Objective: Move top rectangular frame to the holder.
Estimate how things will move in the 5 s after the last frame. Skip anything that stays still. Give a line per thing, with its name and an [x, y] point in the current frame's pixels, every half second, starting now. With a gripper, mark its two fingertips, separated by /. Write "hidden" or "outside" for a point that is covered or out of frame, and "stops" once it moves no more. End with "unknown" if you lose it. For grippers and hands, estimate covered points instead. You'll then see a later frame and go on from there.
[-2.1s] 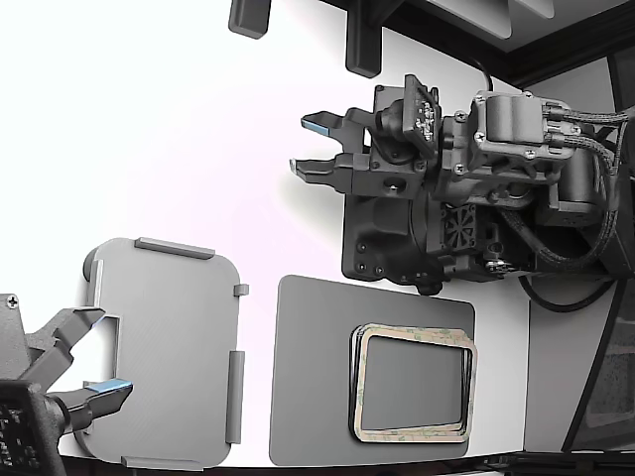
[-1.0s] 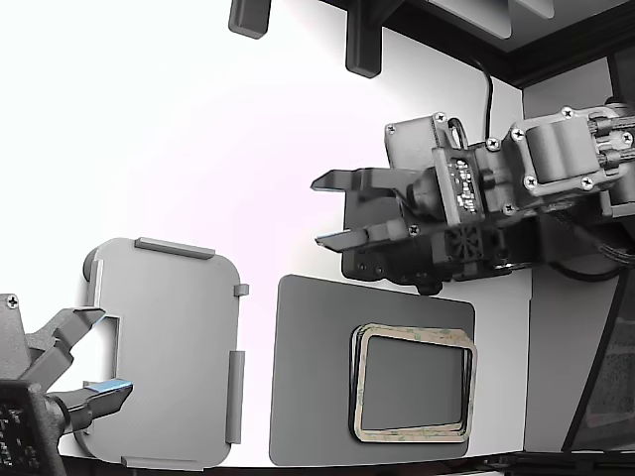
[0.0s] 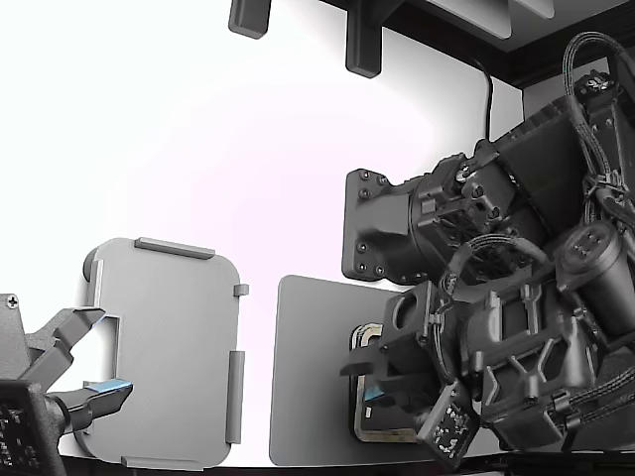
right gripper: [340, 372]/[364, 401] [343, 382]/[368, 403] [346, 392]/[372, 406] [346, 402]/[373, 409] [344, 401]/[371, 407] [343, 400]/[369, 405] [346, 399]/[366, 403] [354, 398]/[363, 400] stops

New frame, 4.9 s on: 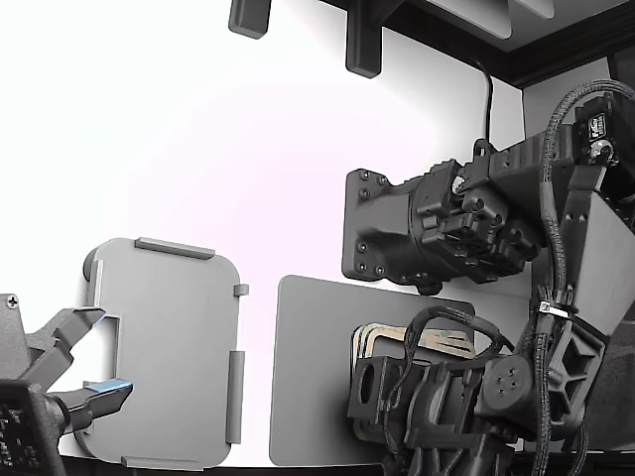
tan rectangular frame: [418, 390] [430, 399] [406, 437] [337, 445] [225, 391] [190, 369] [174, 359] [169, 355] stops
right gripper: [356, 397]/[363, 399] [369, 400]/[376, 402] [344, 389]/[350, 393] [301, 345]/[304, 351] [220, 282]/[220, 289] [193, 262]/[192, 269] [178, 253]/[177, 260] [172, 251]/[171, 258] stops

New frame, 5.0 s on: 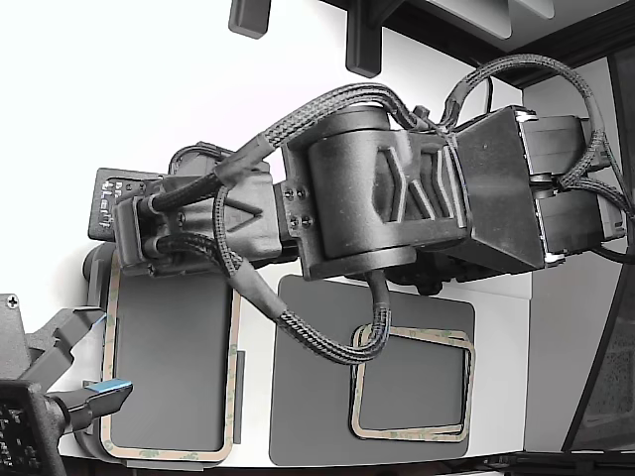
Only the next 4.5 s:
right gripper: [174, 250]/[173, 257] [174, 250]/[173, 257] [173, 251]/[172, 258] [172, 251]/[171, 258] [171, 251]/[170, 258] [171, 251]/[170, 258] [170, 248]/[168, 263] [170, 218]/[164, 248] [200, 158]/[188, 199] [270, 115]/[259, 160]

